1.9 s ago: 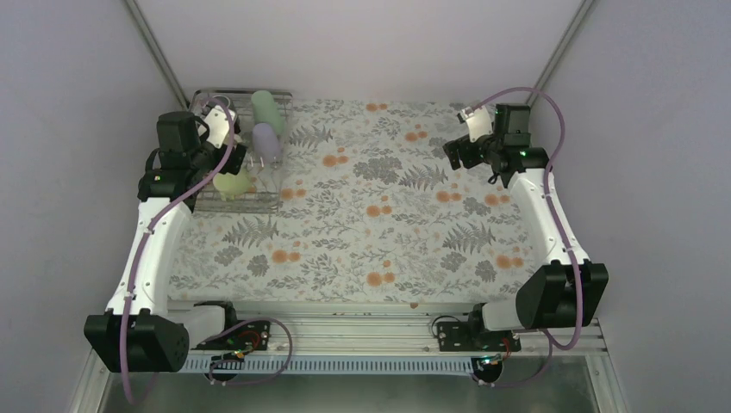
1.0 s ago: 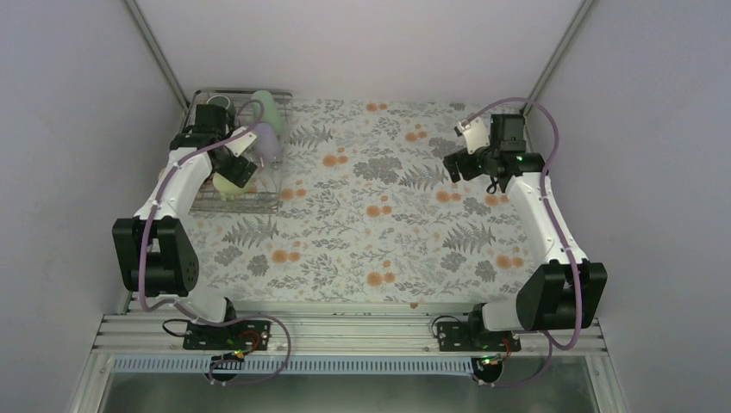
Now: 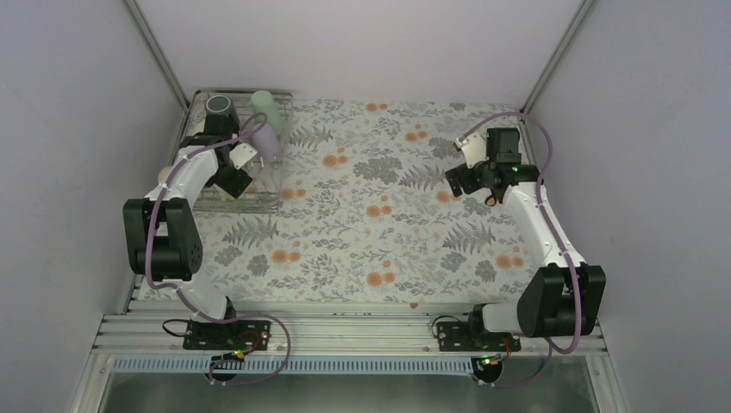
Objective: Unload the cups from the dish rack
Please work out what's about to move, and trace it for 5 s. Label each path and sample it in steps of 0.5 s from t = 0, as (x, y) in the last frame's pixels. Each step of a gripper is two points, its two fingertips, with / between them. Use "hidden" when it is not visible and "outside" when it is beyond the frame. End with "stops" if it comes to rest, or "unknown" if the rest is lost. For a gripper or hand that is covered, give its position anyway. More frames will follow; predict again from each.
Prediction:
yellow-green mug: (232, 183) (234, 180) (269, 138) (316, 119) (348, 118) (366, 125) (370, 124) (379, 121) (389, 120) (393, 123) (431, 129)
robot's left gripper: (218, 173)/(240, 190) (216, 168)/(239, 185) (237, 123)/(261, 143) (309, 105)/(326, 128) (343, 116)/(355, 138) (356, 119)/(368, 140) (356, 118)/(367, 141) (365, 111)/(376, 136) (379, 112)/(389, 137) (374, 111)/(386, 144) (288, 84)/(314, 121)
robot's right gripper: (448, 178)/(480, 163) (446, 173)/(478, 157) (429, 148)/(457, 130) (396, 143)/(405, 130) (390, 135)/(388, 124) (390, 132)/(386, 123) (400, 136)/(399, 124) (399, 132)/(396, 122) (392, 127)/(390, 125) (393, 128)/(393, 127) (423, 132)/(425, 131)

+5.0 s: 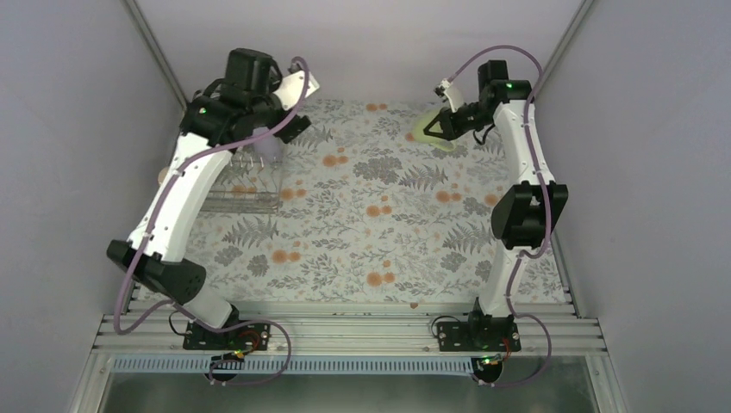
yellow-green mug: (434, 129) (490, 154) (497, 165) (497, 165) (497, 165) (497, 165) (497, 165) (497, 165) (497, 165) (497, 165) hidden
teal and cream patterned mug: (187, 177) (187, 177) (187, 177) (187, 177) (187, 177) (187, 177) (187, 177) (187, 177) (187, 157) (225, 136) (270, 116)
robot's left gripper: (279, 82)/(306, 118) (180, 114)/(213, 141) (154, 143)/(186, 168) (144, 156)/(176, 181) (153, 164)/(183, 186) (164, 171)/(195, 188) (167, 172)/(198, 187) (169, 172)/(195, 184) (161, 157)/(188, 170) (198, 128)/(222, 145) (244, 107)/(264, 126)
robot's right gripper: (427, 132)/(428, 131) (474, 156)/(475, 155) (485, 173)/(486, 172) (479, 175)/(500, 165) (487, 155)/(517, 139) (469, 161)/(496, 144) (466, 163)/(493, 147) (463, 163)/(490, 147) (454, 147)/(481, 130) (416, 128)/(436, 109) (370, 136)/(372, 121)

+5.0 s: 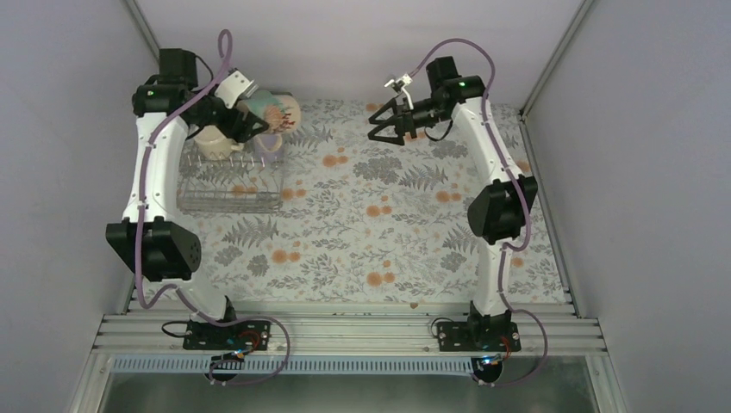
teal and cream patterned mug: (273, 114) (313, 121) (334, 116) (351, 116) (364, 115) (389, 125) (463, 184) (502, 193) (514, 192) stops
robot's left gripper: (247, 106)/(267, 126) (291, 112)/(307, 134) (310, 104)/(326, 128) (329, 105)/(342, 129) (344, 110)/(354, 136) (304, 93)/(325, 124) (244, 101)/(273, 132) (219, 102)/(252, 129) (204, 104)/(237, 128) (206, 94)/(239, 117) (247, 116)/(269, 137)
robot's right gripper: (369, 137)/(370, 122) (356, 136)/(353, 122) (355, 139)/(352, 127) (360, 132)/(357, 128) (364, 126)/(363, 125) (389, 124)/(391, 122) (459, 192)/(461, 190) (500, 206)/(503, 204) (497, 206)/(510, 198) (508, 169)/(540, 147) (481, 157)/(509, 135)

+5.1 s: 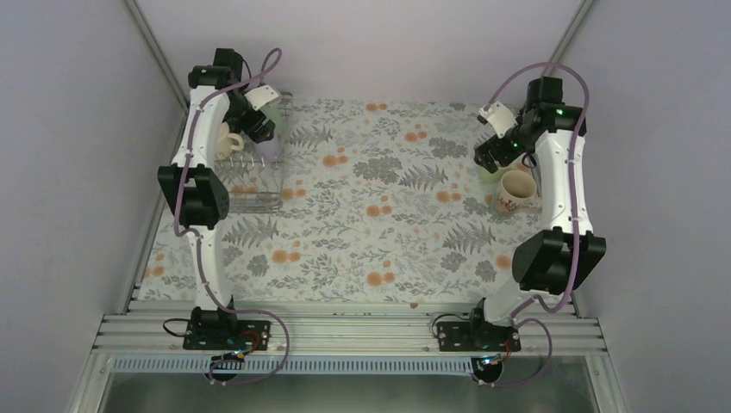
lavender cup: (266, 143) (266, 143) (266, 143) (270, 131) (311, 116) (374, 118) (392, 125) (401, 127) (404, 128) (404, 125) (411, 121)
robot's left gripper: (250, 117)/(271, 138) (255, 124)/(276, 142) (260, 128)/(274, 140) (259, 121)/(273, 133) (300, 85)/(315, 104) (371, 99)/(382, 124) (383, 102)/(393, 127) (398, 108)/(407, 134) (396, 107)/(405, 133) (395, 100)/(405, 127) (399, 96)/(409, 125)
robot's right gripper: (476, 161)/(504, 140) (469, 173)/(495, 153) (469, 173)/(496, 152) (465, 162)/(492, 140) (432, 138)/(449, 115) (420, 127)/(421, 119) (421, 125)/(417, 125) (420, 119)/(415, 117) (422, 121)/(417, 120) (421, 123)/(416, 123) (412, 120)/(407, 120)

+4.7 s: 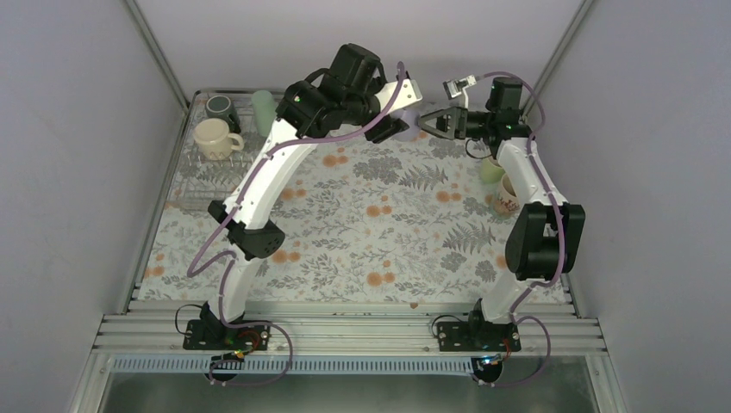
lavender cup: (404, 123) (416, 120) (430, 111) (436, 85) (453, 44) (483, 25) (451, 108) (454, 161) stops
robot's left gripper: (396, 100)/(406, 127) (402, 98)/(412, 129) (388, 102)/(401, 141) (290, 34)/(325, 79) (269, 24)/(307, 64) (218, 4)/(265, 40) (185, 19)/(230, 51) (181, 51)/(222, 79) (183, 59)/(223, 86) (206, 64)/(240, 88) (235, 73)/(264, 90)
robot's right gripper: (418, 123)/(413, 123) (413, 119)/(410, 118) (425, 113)/(424, 113) (439, 87)/(439, 87) (454, 47)/(454, 46) (482, 32)/(483, 32) (439, 115)/(439, 115) (448, 170)/(448, 169) (439, 174)/(460, 156) (439, 138)/(465, 112) (427, 136)/(454, 110)

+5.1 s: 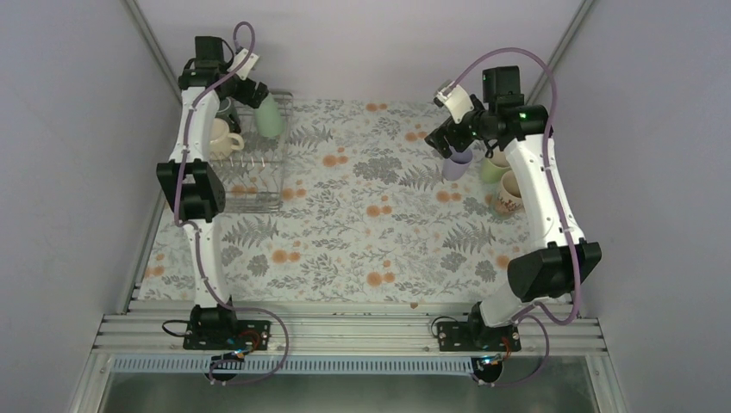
mint green tumbler: (267, 114) (267, 114) (267, 114) (277, 90) (326, 79) (377, 89) (400, 95) (408, 92) (411, 78) (418, 70) (421, 76)
robot's left gripper: (240, 78)/(268, 94) (249, 90)/(274, 104) (257, 97)/(273, 106) (257, 81)/(274, 92) (311, 44)/(330, 67) (367, 62)/(379, 87) (393, 66)/(403, 89) (401, 69)/(409, 93) (399, 53)/(408, 79) (405, 51)/(413, 78) (398, 54)/(410, 91)
robot's right gripper: (426, 140)/(453, 115) (425, 148)/(451, 124) (425, 149)/(451, 125) (411, 142)/(432, 118) (400, 141)/(402, 124) (416, 117)/(412, 112) (436, 98)/(432, 100) (438, 82)/(433, 82) (442, 84)/(437, 85) (426, 81)/(421, 81) (424, 76)/(423, 76)

